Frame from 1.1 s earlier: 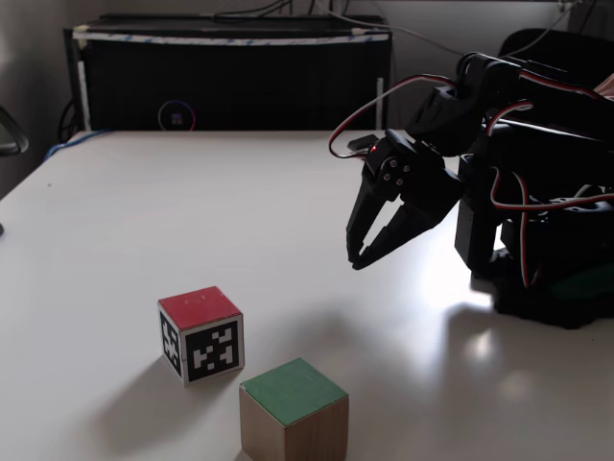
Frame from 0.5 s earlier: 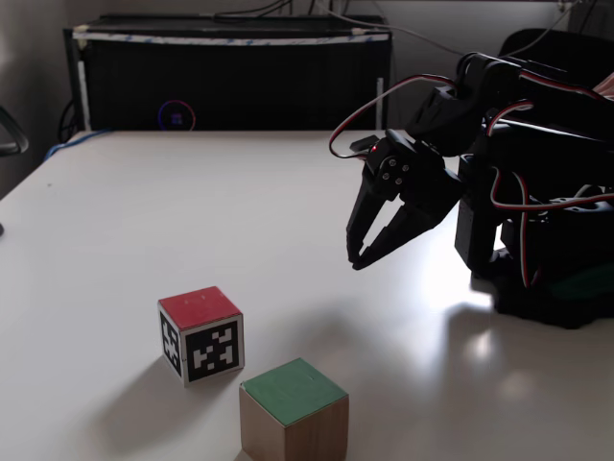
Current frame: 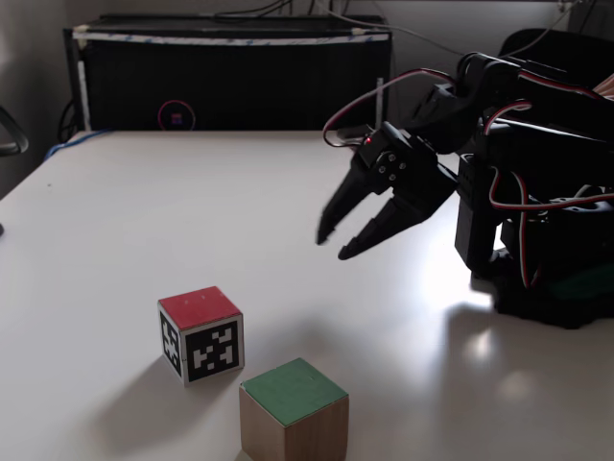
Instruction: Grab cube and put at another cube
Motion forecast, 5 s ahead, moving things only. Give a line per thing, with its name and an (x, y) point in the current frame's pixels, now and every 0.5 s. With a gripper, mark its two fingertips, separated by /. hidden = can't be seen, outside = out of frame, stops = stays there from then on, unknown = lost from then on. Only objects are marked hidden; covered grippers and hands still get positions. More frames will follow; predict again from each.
wooden cube with green top: (294, 421) (294, 421) (294, 421) (294, 421) (290, 422) (284, 424) (282, 416) (278, 393) (248, 295) (222, 267) (215, 262)
gripper: (340, 261)/(324, 251) (351, 208)/(316, 182) (360, 257)/(289, 273) (345, 358)/(260, 407) (320, 406)/outside (321, 412)/outside (317, 413)/(260, 449) (317, 390)/(257, 420) (289, 296)/(223, 308) (257, 269)/(194, 278) (243, 256)/(183, 264)

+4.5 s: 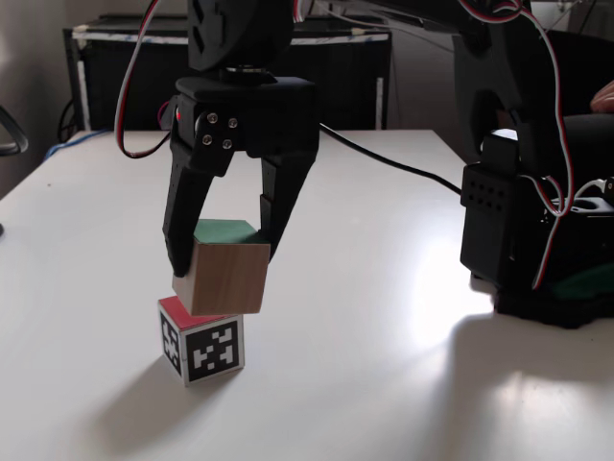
wooden cube with green top: (222, 267) (215, 262) (209, 256) (204, 253) (203, 263) (201, 272) (200, 276) stops
gripper: (257, 269)/(194, 278) (243, 256)/(183, 264) (239, 252)/(180, 258) (241, 262)/(182, 270) (236, 274)/(177, 283) (235, 275)/(176, 285) (234, 275)/(167, 286) (235, 264)/(146, 274) (299, 175)/(201, 164) (342, 99)/(272, 41) (334, 200)/(319, 187)

